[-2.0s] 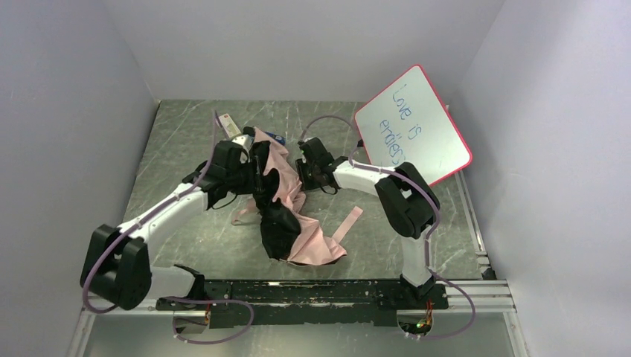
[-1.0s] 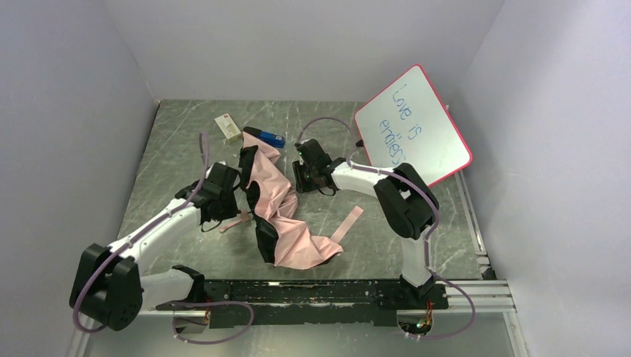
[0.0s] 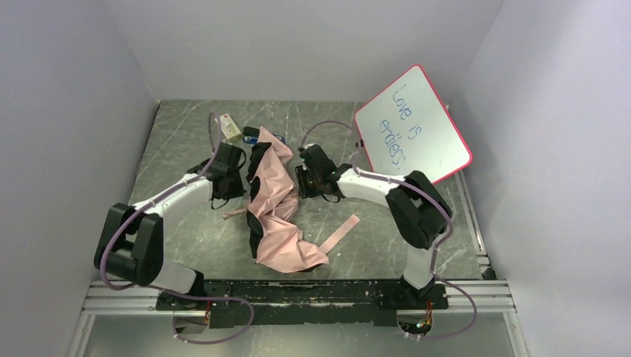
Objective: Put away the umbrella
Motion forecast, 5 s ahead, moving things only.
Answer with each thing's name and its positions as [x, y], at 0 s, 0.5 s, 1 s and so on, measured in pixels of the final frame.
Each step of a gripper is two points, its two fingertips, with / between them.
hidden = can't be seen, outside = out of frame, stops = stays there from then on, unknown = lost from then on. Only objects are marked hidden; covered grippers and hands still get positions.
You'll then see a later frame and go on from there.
pink and black folding umbrella: [277, 205] [277, 205] [277, 205] [277, 205] [277, 205] [277, 205] [277, 205] [279, 201] [279, 194] [277, 192] [274, 191]
robot's left gripper: [236, 194]/[239, 193] [241, 142]/[259, 146] [278, 166]/[294, 185] [246, 153]/[269, 160] [242, 166]/[265, 170] [258, 181]/[280, 191] [263, 196]/[279, 201] [273, 186]/[275, 186] [271, 162]/[272, 162] stops
robot's right gripper: [300, 193]/[309, 191] [323, 192]/[341, 189] [325, 205]/[348, 201] [310, 210]/[329, 200] [300, 194]/[321, 189] [324, 220]/[346, 215] [312, 219]/[331, 213] [311, 217]/[330, 209] [312, 224]/[329, 210] [301, 228]/[312, 218] [271, 236]/[275, 232]

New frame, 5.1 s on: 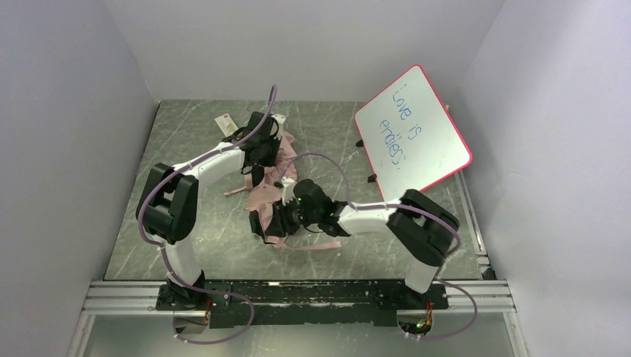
robot's left gripper: [274, 159]/[275, 160] [274, 159]/[275, 160] [274, 159]/[275, 160] [274, 159]/[275, 160] [275, 160]/[275, 160] [277, 161]/[277, 161] [280, 163]/[281, 163] [281, 163]/[282, 163] [282, 163]/[282, 163] [283, 165]/[283, 165] [310, 169]/[310, 169]
robot's right gripper: [266, 232]/[269, 230] [244, 243]/[254, 233] [270, 245]/[282, 229] [265, 253]/[275, 244] [263, 254]/[267, 251] [278, 257]/[278, 257] [292, 265]/[293, 265] [284, 269]/[285, 268] [293, 282]/[298, 276] [297, 231]/[316, 222] [321, 207]/[341, 203]

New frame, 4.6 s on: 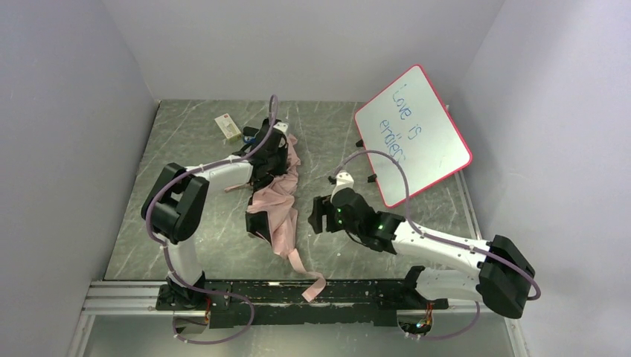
pink and black folding umbrella: [275, 195] [285, 193] [295, 192] stops
robot's left gripper: [287, 167]/[288, 167] [307, 167]/[310, 168] [278, 147]/[292, 154] [259, 153]/[275, 160] [259, 155]/[278, 163] [257, 123]/[280, 120] [254, 117]/[272, 110] [247, 127]/[261, 121] [243, 129]/[259, 122] [240, 125]/[256, 115] [238, 129]/[255, 118]
robot's right gripper: [309, 219]/[329, 213] [326, 198]/[349, 195] [313, 161]/[332, 148] [302, 162]/[313, 142] [307, 164]/[315, 143] [292, 132]/[312, 131] [253, 150]/[274, 159] [239, 166]/[259, 173] [239, 173]/[254, 179] [238, 168]/[250, 173] [236, 166]/[246, 171]

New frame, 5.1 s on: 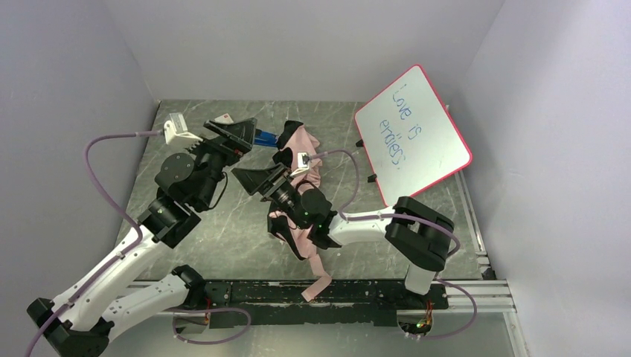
pink and black folding umbrella: [297, 191] [297, 191] [297, 191] [297, 191] [297, 191] [297, 191] [296, 192] [293, 197] [287, 204] [282, 209] [281, 213]
robot's left gripper: [235, 130]/[253, 118] [247, 136]/[269, 122] [246, 135]/[273, 120] [232, 120]/[263, 109] [235, 109]/[271, 113] [254, 100]/[284, 114] [251, 102]/[276, 119] [259, 108]/[278, 124] [257, 112]/[273, 127] [245, 119]/[260, 134] [251, 123]/[259, 146]
robot's right gripper: [234, 168]/[245, 172] [239, 177]/[248, 180] [237, 182]/[247, 182] [262, 157]/[284, 162] [304, 139]/[332, 141] [302, 159]/[324, 147] [299, 172]/[311, 155] [301, 186]/[309, 172] [297, 192]/[300, 187] [294, 201]/[296, 197] [293, 204]/[294, 201]

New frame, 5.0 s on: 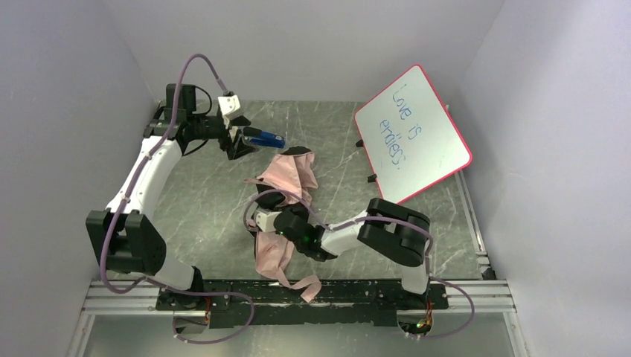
pink and black folding umbrella: [281, 213] [281, 218] [282, 219] [282, 222] [281, 223] [279, 224] [280, 221] [284, 218] [287, 221] [287, 224] [285, 226]
robot's left gripper: [251, 124]/[259, 148] [269, 122]/[270, 152] [294, 165]/[285, 189] [284, 202]/[273, 223] [281, 211]/[280, 214] [280, 209]/[279, 212] [273, 204]/[274, 208] [282, 201]/[283, 204] [284, 210]/[284, 212] [285, 214]/[284, 216] [283, 209]/[284, 221]
robot's right gripper: [294, 205]/[294, 201] [293, 214]/[293, 211] [293, 216]/[292, 213] [292, 217]/[292, 215] [292, 220]/[292, 213] [293, 227]/[308, 204] [316, 194]/[339, 182] [300, 179]/[314, 165] [298, 195]/[306, 180] [293, 218]/[297, 202] [294, 219]/[296, 211]

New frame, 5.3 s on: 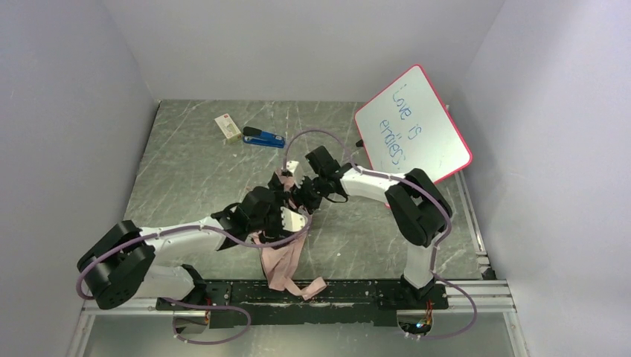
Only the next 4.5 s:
pink and black folding umbrella: [284, 227] [283, 215] [282, 212] [281, 220] [280, 227] [279, 230] [278, 235] [278, 237] [278, 234] [279, 231]
robot's left gripper: [283, 195]/[285, 220] [240, 174]/[253, 199] [223, 150]/[243, 171] [252, 146]/[261, 173] [276, 158]/[273, 185] [287, 185]/[278, 207] [282, 201]/[273, 220] [278, 207]/[275, 215] stops
robot's right gripper: [297, 214]/[299, 208] [305, 193]/[309, 188] [300, 200]/[302, 196] [299, 208]/[299, 205] [292, 216]/[291, 213] [289, 218]/[288, 215] [288, 221]/[287, 217] [289, 220]/[287, 210] [297, 234]/[303, 217] [315, 204]/[334, 193]

